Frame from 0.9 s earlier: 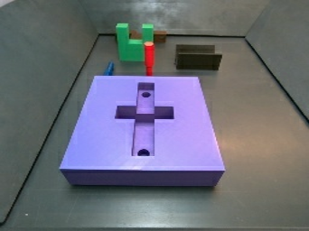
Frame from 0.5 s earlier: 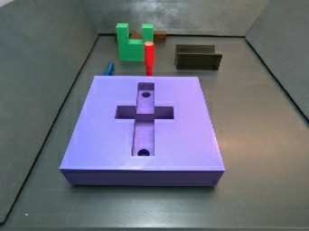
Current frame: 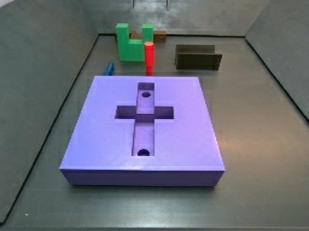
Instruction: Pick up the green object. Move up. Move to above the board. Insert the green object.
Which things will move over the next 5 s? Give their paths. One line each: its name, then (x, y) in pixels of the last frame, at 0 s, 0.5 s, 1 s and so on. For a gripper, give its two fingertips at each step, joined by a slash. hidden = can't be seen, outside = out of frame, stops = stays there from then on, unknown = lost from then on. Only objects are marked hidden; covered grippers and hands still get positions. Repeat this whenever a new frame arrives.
green U-shaped block: (135, 43) (135, 43) (135, 43) (135, 43) (136, 43) (137, 43) (138, 43) (139, 42) (138, 35) (134, 0) hidden
gripper: (166, 8)/(133, 6) (165, 16)/(133, 14) (163, 24)/(133, 22) (163, 33)/(134, 31) (163, 39)/(135, 37) (156, 39)/(144, 39) (157, 39)/(144, 39) (158, 39)/(145, 38) (157, 31)/(144, 30) outside outside

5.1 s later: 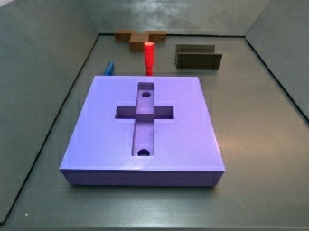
green U-shaped block: hidden hidden hidden (120, 4) (127, 25) (140, 44) (153, 62) (155, 72) (150, 77) (146, 84) (145, 92)
gripper: outside outside outside outside (167, 21)/(139, 19) (176, 53)/(151, 51) (189, 59)/(163, 59) (190, 64)/(166, 63) (187, 71)/(163, 70) (180, 79)/(156, 78) (178, 89)/(156, 88)

